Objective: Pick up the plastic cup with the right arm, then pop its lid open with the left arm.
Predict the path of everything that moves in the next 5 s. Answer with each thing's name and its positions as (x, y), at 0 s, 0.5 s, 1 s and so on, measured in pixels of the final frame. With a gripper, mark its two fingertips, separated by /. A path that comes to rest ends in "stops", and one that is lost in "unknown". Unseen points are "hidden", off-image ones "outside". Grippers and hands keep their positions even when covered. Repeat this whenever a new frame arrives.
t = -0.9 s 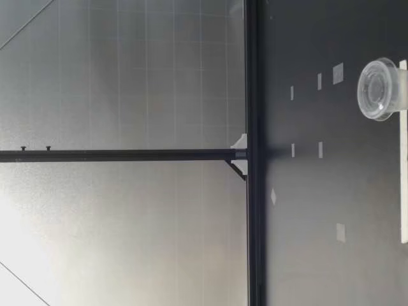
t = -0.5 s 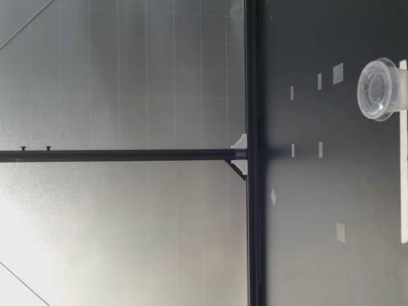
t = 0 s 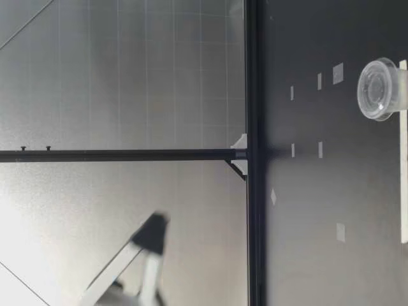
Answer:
clear plastic cup: (386, 90) (386, 90) (386, 90) (386, 90) (386, 90) (387, 81) (392, 78) (393, 79) (391, 81) (345, 79) (149, 51)
clear plastic lid: (375, 89) (375, 89) (375, 89) (375, 89) (375, 89) (381, 95) (387, 95) (390, 95) (389, 96) (337, 90) (129, 54)
left gripper: (160, 214)/(163, 215) (245, 154)/(247, 156) (302, 129)/(303, 131) (344, 108)/(345, 111) (366, 100)/(367, 104) (375, 102)/(375, 105) (376, 102)/(376, 105) (376, 103)/(376, 106) (370, 106)/(370, 109) (319, 128)/(327, 132) (191, 167)/(233, 173)
right gripper: outside outside outside (370, 27)/(355, 38) (393, 40)/(375, 51) (406, 44)/(392, 55) (407, 47)/(396, 56) (407, 60)/(389, 72) (407, 69)/(385, 79) (369, 66)/(345, 76) (172, 45)/(175, 61)

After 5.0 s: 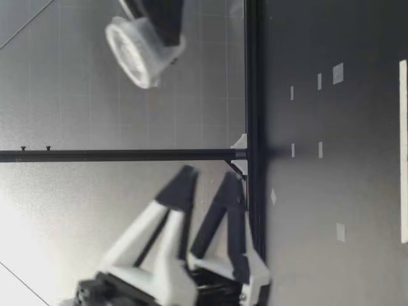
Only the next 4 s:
clear plastic cup: (149, 51) (112, 52) (134, 71) (167, 63) (215, 57) (179, 57) (136, 54) (143, 57) (148, 59)
clear plastic lid: (129, 54) (90, 53) (113, 74) (145, 65) hidden hidden hidden hidden hidden
left gripper: (191, 167)/(233, 173) (59, 124)/(138, 109) (66, 111)/(150, 100) (71, 107)/(157, 97) (61, 111)/(147, 99) (107, 129)/(174, 124) (200, 155)/(208, 152) (205, 155)/(211, 152) (208, 154)/(214, 152)
right gripper: (172, 45)/(175, 61) (135, 54)/(136, 72) (160, 77)/(157, 92) (194, 73)/(187, 87) (247, 64)/(235, 75) (201, 66)/(205, 78) (153, 61)/(171, 75) (161, 64)/(178, 78) (167, 66)/(183, 80)

